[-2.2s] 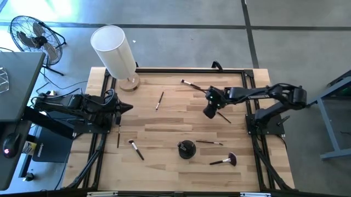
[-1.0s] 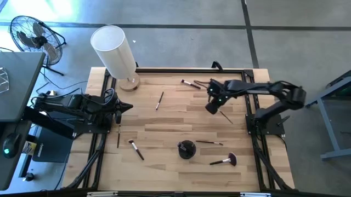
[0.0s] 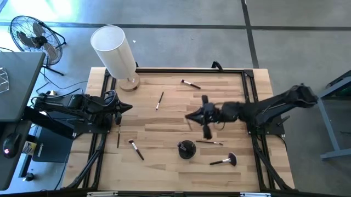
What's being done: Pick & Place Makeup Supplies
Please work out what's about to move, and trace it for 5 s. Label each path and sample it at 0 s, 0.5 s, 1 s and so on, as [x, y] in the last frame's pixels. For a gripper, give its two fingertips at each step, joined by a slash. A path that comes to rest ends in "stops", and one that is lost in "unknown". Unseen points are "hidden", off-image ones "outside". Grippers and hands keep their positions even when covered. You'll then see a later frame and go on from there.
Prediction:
thin black eyeliner brush: [188, 121] [186, 132] [186, 142] [189, 145] stops
robot's left gripper: [132, 107]/[132, 107] [132, 108]/[132, 108] [134, 103]/[135, 107] [146, 114]/[149, 117] [151, 118]/[155, 121] [134, 139]/[138, 138] [126, 140]/[131, 139] [129, 141]/[133, 139] [138, 138]/[138, 138] [171, 115]/[172, 115] [192, 129]/[192, 129]
robot's right gripper: [186, 117]/[186, 117] [181, 134]/[181, 134] [182, 137]/[183, 135] [193, 143]/[193, 138] [202, 133]/[200, 129] [213, 121]/[213, 117] [213, 121]/[213, 117] [213, 121]/[213, 116] [213, 120]/[213, 115] [213, 120]/[213, 116] [214, 124]/[214, 120]

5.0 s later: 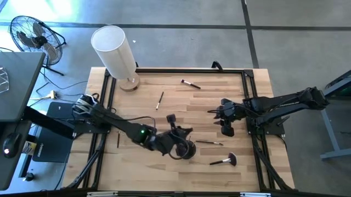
thick-handled foundation brush: [191, 84] [191, 84] [191, 84] [191, 84] [191, 84] [191, 84] [191, 84] [191, 84] [191, 85] [194, 85] [199, 86]
robot's left gripper: [192, 129]/[192, 129] [195, 136]/[196, 138] [191, 129]/[193, 137] [168, 119]/[169, 121] [155, 121]/[155, 121] [143, 113]/[143, 113] [142, 110]/[142, 110] stops
robot's right gripper: [214, 124]/[214, 120] [214, 123]/[214, 119] [215, 124]/[215, 120] [215, 123]/[216, 120] [212, 116]/[212, 116] [199, 111]/[199, 111] [183, 87]/[184, 86] [183, 83]/[184, 80] [182, 85]/[183, 81] [185, 85]/[186, 83] [194, 88]/[195, 88]

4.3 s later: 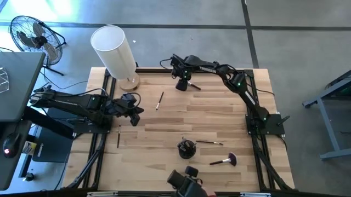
thick-handled foundation brush: [191, 85] [197, 85] [202, 86] [202, 97] [189, 126] [188, 141] [189, 146] stops
robot's left gripper: [144, 110]/[144, 110] [144, 110]/[144, 110] [144, 111]/[144, 111] [142, 113]/[142, 113] [142, 110]/[142, 110] [142, 111]/[142, 111] [142, 109]/[144, 113] [144, 112]/[147, 115] [127, 121]/[132, 122] [120, 122]/[125, 124] [119, 127]/[123, 129]
robot's right gripper: [183, 85]/[184, 82] [190, 88]/[190, 87] [194, 83]/[195, 83] [193, 89]/[193, 89] [189, 121]/[189, 121] [187, 139]/[187, 138] [187, 140]/[187, 138] [201, 130]/[202, 128] [210, 124]/[210, 124] stops

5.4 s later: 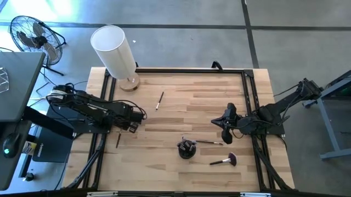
slim black detail brush: [119, 137] [120, 136] [138, 137] [162, 140] [185, 143] [187, 144] stops
robot's left gripper: [121, 127]/[124, 128] [124, 127]/[124, 127] [148, 126]/[149, 126] [178, 121]/[178, 121] [190, 143]/[190, 143] [189, 143]/[189, 146] [189, 139]/[189, 144] [160, 119]/[160, 120] [150, 109]/[154, 111] [155, 107]/[160, 110] [153, 108]/[158, 110]
robot's right gripper: [211, 122]/[211, 122] [211, 122]/[211, 122] [211, 123]/[212, 122] [212, 124]/[212, 124] [212, 129]/[212, 128] [213, 130]/[213, 129] [212, 129]/[212, 129] [211, 126]/[211, 126] [210, 121]/[210, 121] stops

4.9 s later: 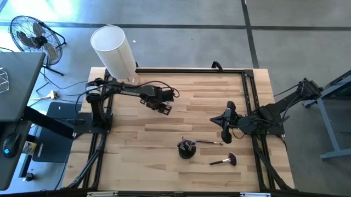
small eyeshadow brush with silver ferrule: hidden hidden hidden [190, 95] [195, 97] [196, 100] [196, 101] [199, 107] [203, 113] [192, 126] [184, 138]
robot's left gripper: [155, 107]/[160, 110] [154, 109]/[159, 111] [159, 114]/[159, 114] [184, 106]/[184, 106] [189, 109]/[189, 109] [189, 112]/[189, 112] [189, 110]/[190, 110] [184, 100]/[185, 101] [166, 95]/[166, 95] [152, 108]/[152, 108] [149, 113]/[149, 113]
robot's right gripper: [210, 120]/[211, 120] [211, 120]/[211, 120] [211, 119]/[211, 119] [211, 109]/[211, 107] [199, 105]/[200, 103] [196, 101]/[196, 99] [196, 101]/[196, 100] [202, 102]/[202, 102] [206, 113]/[206, 113] [190, 126]/[190, 125] [183, 140]/[183, 140]

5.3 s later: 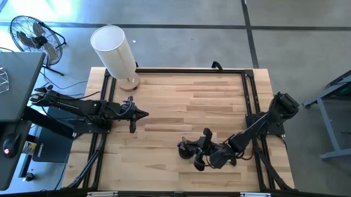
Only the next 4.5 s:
long black blending brush: hidden hidden [210, 142] [210, 142] [211, 136] [214, 128] [216, 119] [192, 110] [179, 105] [174, 107]
robot's left gripper: [149, 114]/[149, 114] [149, 114]/[149, 114] [149, 114]/[149, 114] [149, 113]/[149, 113] [149, 114]/[149, 114] [149, 113]/[149, 114] [151, 105]/[152, 109] [164, 102]/[164, 106] [168, 105]/[168, 109] [168, 103]/[167, 106]
robot's right gripper: [186, 146]/[187, 145] [188, 150]/[190, 145] [218, 152]/[220, 147] [221, 149]/[221, 145] [223, 145]/[223, 145] [228, 141]/[228, 141] [231, 122]/[231, 122] [209, 116]/[209, 115] [193, 111]/[193, 111] [189, 113]/[189, 113]

